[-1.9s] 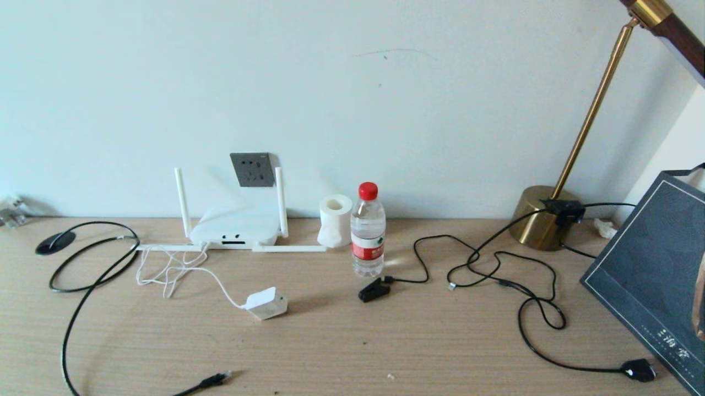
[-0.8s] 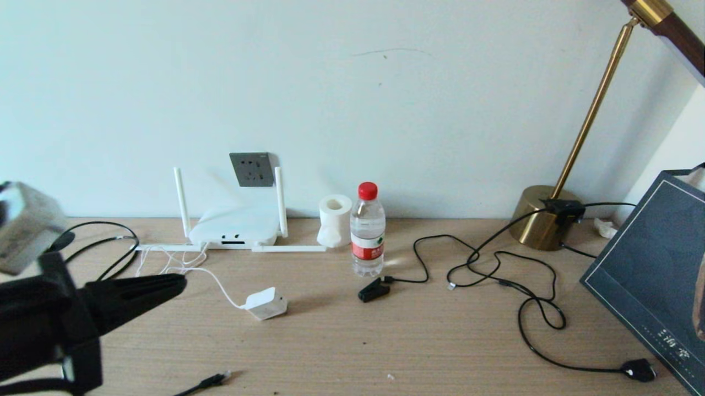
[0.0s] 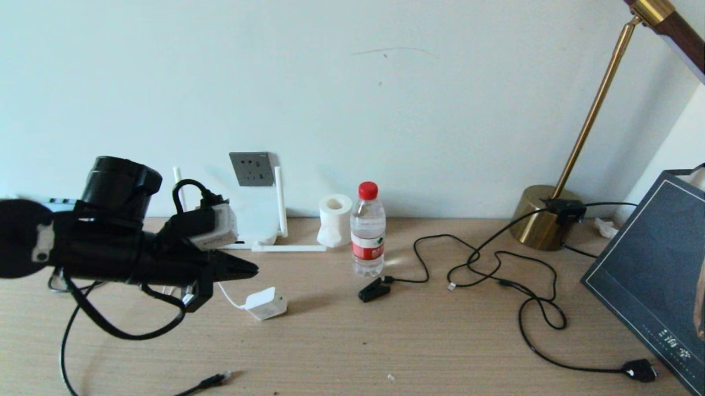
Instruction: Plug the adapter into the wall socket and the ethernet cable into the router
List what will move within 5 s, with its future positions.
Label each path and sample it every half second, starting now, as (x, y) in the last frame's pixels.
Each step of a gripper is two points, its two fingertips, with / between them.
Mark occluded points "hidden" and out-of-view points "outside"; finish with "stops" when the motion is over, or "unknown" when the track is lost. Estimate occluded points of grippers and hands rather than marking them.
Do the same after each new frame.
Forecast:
white power adapter: (266, 304) (266, 304) (266, 304) (266, 304) (266, 304) (266, 304) (266, 304) (266, 300) (267, 293) (267, 285) (242, 256)
robot's left gripper: (253, 268)/(253, 269) (247, 266)/(247, 275) (254, 263)/(247, 300) (267, 272)/(257, 321) (270, 274)/(261, 324) (277, 272)/(269, 321) (278, 273)/(271, 322) (279, 275)/(271, 323) (278, 287)/(274, 310) (279, 287)/(277, 300) (240, 194)/(244, 206)

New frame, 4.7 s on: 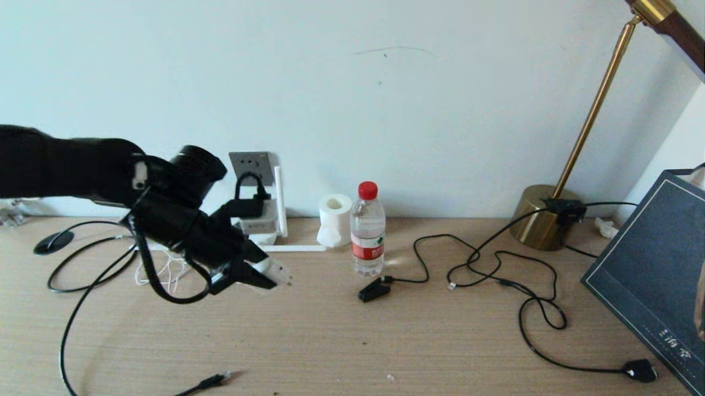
white power adapter: (266, 273) (221, 241) (177, 210) (189, 178) (210, 169) (222, 171) (229, 174) (234, 175) (238, 176) stops
robot's left gripper: (276, 268)/(275, 281) (197, 141)/(206, 144) (176, 206)/(189, 200) (184, 169)/(199, 169) (212, 163)/(226, 163) (223, 164)/(236, 165) (229, 169)/(241, 169) (231, 169)/(244, 169) (239, 171)/(251, 172) stops

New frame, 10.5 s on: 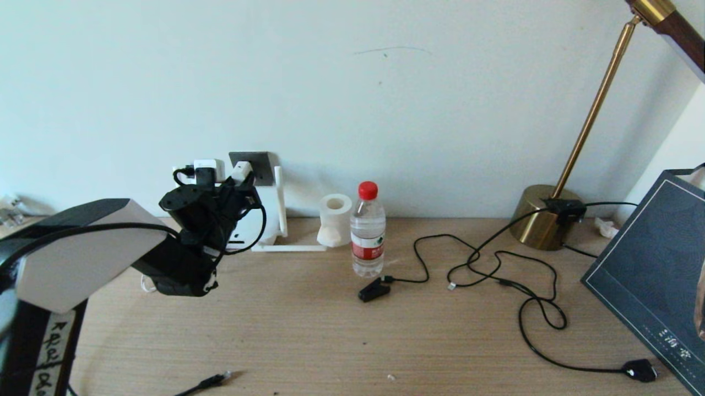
robot's left gripper: (242, 172)/(254, 172) (243, 171)/(255, 172) (243, 169)/(254, 169) (239, 169)/(251, 169) (240, 172)/(252, 172) (240, 174)/(251, 174) (241, 174)/(252, 174) (241, 170)/(252, 170) (240, 169)/(252, 169) (231, 168)/(260, 169) (227, 169)/(263, 169)

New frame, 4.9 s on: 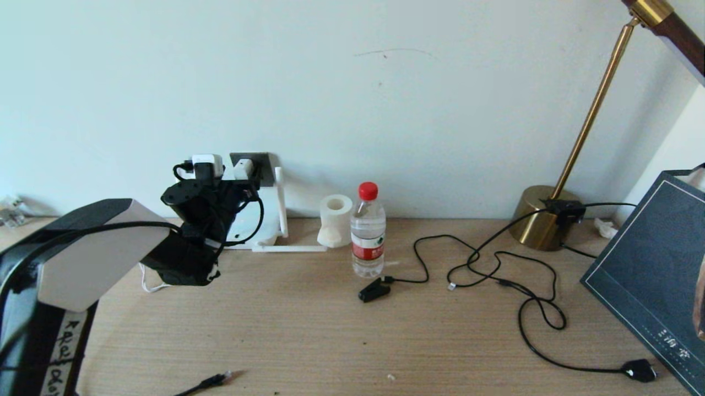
robot's left gripper: (228, 168)/(262, 169) (226, 171)/(264, 171) (227, 169)/(268, 170) (232, 169)/(274, 170) (232, 172)/(275, 173) (221, 159)/(267, 161) (196, 134)/(250, 138) (169, 172)/(214, 182) (174, 330)/(175, 331) outside (197, 351)/outside

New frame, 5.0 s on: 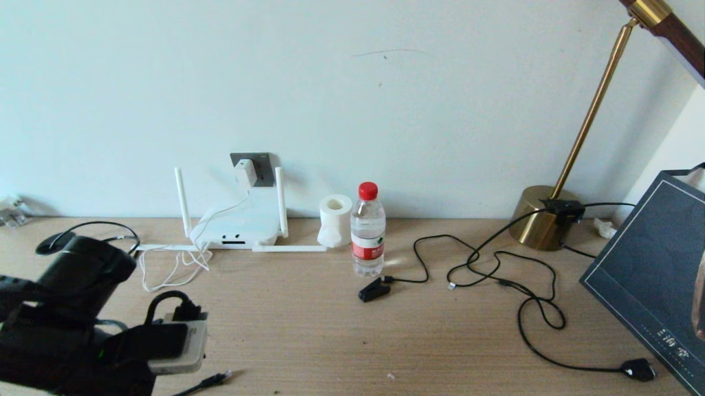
black ethernet cable: (93, 287) (93, 287) (93, 287) (93, 287) (93, 287) (93, 287) (97, 289) (106, 281) (121, 260) (136, 239) (159, 221)
robot's left gripper: (197, 351)/outside (196, 345)/outside (199, 352)/outside (198, 356)/outside (202, 351)/outside (201, 360)/outside (191, 390)/(191, 392) (190, 376)/(189, 379) (221, 261)/(221, 263) (229, 202)/(229, 204) (285, 152)/(286, 155)

